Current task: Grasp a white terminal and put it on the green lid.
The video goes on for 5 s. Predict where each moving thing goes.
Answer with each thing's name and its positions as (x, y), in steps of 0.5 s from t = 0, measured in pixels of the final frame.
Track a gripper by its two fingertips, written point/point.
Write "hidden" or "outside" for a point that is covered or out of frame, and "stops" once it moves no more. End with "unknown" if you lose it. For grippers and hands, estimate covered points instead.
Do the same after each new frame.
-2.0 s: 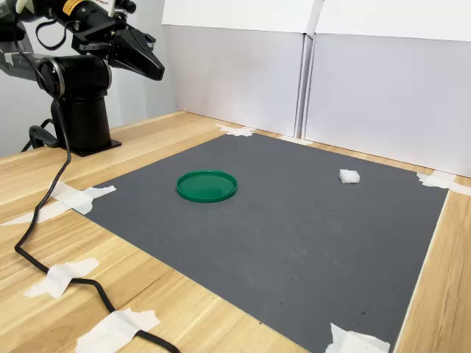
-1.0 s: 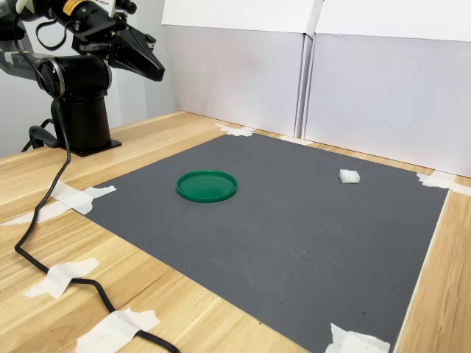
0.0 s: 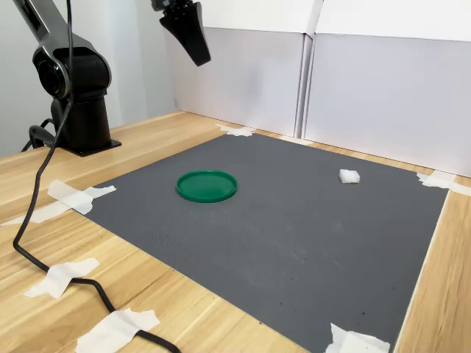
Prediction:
gripper: (207, 63)/(207, 63) (248, 57)/(258, 59) (298, 44)/(328, 45) (306, 91)/(333, 103) (330, 96)/(364, 102) (333, 133)/(363, 144) (341, 157)/(370, 170) (336, 164)/(364, 180) (338, 164)/(362, 179) (342, 166)/(358, 177) (343, 172)/(354, 180)

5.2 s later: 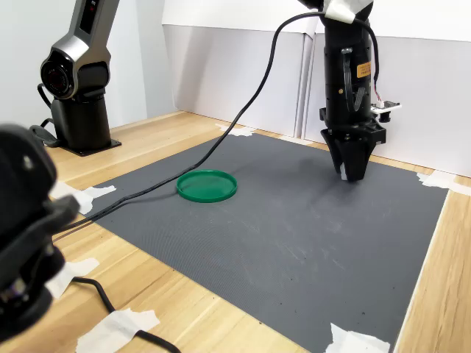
white terminal block: (350, 172) (324, 117) (260, 110) (216, 140) (207, 161) (204, 170) (202, 179) stops
gripper: (344, 170)/(355, 177) (320, 120)/(330, 125) (256, 111)/(262, 116) (215, 138)/(218, 146) (206, 158)/(208, 167) (203, 167)/(206, 175) (202, 164)/(207, 178) (217, 107)/(217, 109) (204, 10)/(204, 10) (169, 59)/(169, 59) (154, 75)/(154, 75)

